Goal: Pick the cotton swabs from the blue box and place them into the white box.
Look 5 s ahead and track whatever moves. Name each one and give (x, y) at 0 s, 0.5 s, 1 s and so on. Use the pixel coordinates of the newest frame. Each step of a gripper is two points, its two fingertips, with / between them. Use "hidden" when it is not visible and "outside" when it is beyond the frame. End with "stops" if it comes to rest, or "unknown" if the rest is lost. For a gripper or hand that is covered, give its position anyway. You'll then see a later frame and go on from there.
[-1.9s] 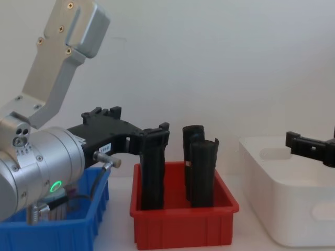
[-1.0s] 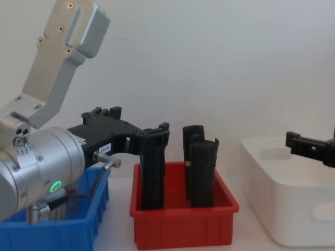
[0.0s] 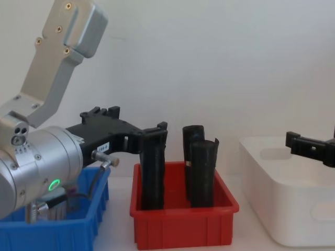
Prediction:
clear swab jar with light blue lid: (51, 210) (51, 210) (51, 210) (51, 210) (51, 210) (51, 210) (52, 209) (55, 206) (66, 178) (82, 149) (112, 128)
left gripper: (163, 127)/(115, 111) (138, 130)/(94, 117) (103, 148)/(61, 139) (80, 167)/(38, 159) (71, 180)/(34, 173) (69, 189)/(35, 183) (67, 194)/(45, 189) (70, 190)/(50, 186) (80, 160)/(59, 155) (96, 130)/(74, 125) (125, 107)/(103, 100)

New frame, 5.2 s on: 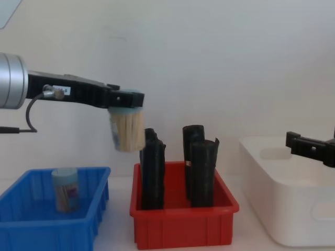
clear swab jar with light blue lid: (127, 121) (162, 116) (182, 115) (186, 114) (188, 114) (188, 114) (188, 114) (188, 114) (186, 113) (192, 113) (223, 109)
left gripper: (139, 100)/(117, 92) (175, 94)/(153, 84) (196, 90)/(174, 79) (201, 90)/(179, 79) (203, 89)/(181, 78) (203, 89)/(181, 78) (203, 89)/(181, 78) (203, 89)/(181, 78) (206, 90)/(178, 77) stops
right gripper: (291, 139)/(334, 130) (291, 139)/(334, 130) (278, 141)/(324, 130) (245, 143)/(287, 126) (211, 140)/(249, 116) (197, 139)/(232, 112) (187, 139)/(219, 109) (181, 135)/(209, 109) (178, 132)/(204, 110) (185, 132)/(210, 110) (214, 127)/(240, 108)

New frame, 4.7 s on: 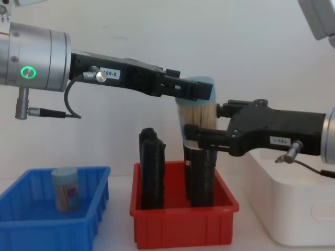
clear swab jar with light blue lid: (197, 113) (240, 106) (279, 103) (305, 119) (313, 142) (314, 187) (319, 205) stops
white plastic box: (298, 188) (298, 188) (298, 188) (299, 188) (298, 187) (294, 185) (292, 183) stops
left gripper: (207, 91)/(175, 76) (207, 91)/(175, 76) (207, 91)/(175, 76) (207, 91)/(175, 76) (207, 91)/(175, 76) (207, 91)/(175, 76) (207, 91)/(175, 76) (207, 91)/(175, 76) (207, 93)/(174, 77) (205, 97)/(171, 81) (199, 108)/(162, 90)
right gripper: (189, 132)/(215, 111) (230, 123)/(256, 106) (268, 119)/(294, 106) (293, 131)/(318, 122) (301, 146)/(326, 139) (284, 157)/(316, 149) (279, 146)/(315, 137) (290, 120)/(326, 116) (303, 102)/(334, 102) (309, 98)/(334, 100) (302, 116)/(334, 112)

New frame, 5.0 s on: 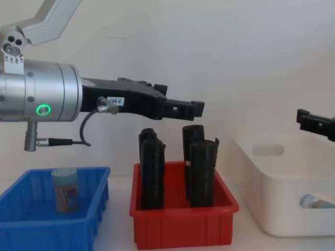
left gripper: (199, 108)/(162, 90) (191, 117)/(150, 99) (179, 123)/(135, 105) (168, 127)/(121, 110) (165, 128)/(117, 112) stops
right gripper: (302, 116)/(334, 112) (293, 134)/(334, 127) (291, 138)/(334, 130) (291, 139)/(334, 130) (290, 140)/(334, 132) (284, 144)/(330, 135) (261, 154)/(303, 142) (231, 157)/(267, 144) (207, 163)/(240, 146) (196, 162)/(225, 149) (185, 162)/(211, 151)

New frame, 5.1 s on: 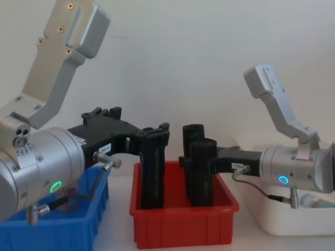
black garbage bag roll: (203, 178) (202, 168) (212, 130) (237, 93) (282, 85) (301, 104) (297, 128) (293, 153) (288, 177) stops
right gripper: (183, 162)/(208, 152) (186, 149)/(208, 141) (197, 105)/(221, 101) (222, 65)/(248, 63) (267, 56)/(295, 54) (286, 76)/(313, 74) (279, 84)/(310, 81) (272, 92)/(306, 88) (265, 100)/(303, 95) stops

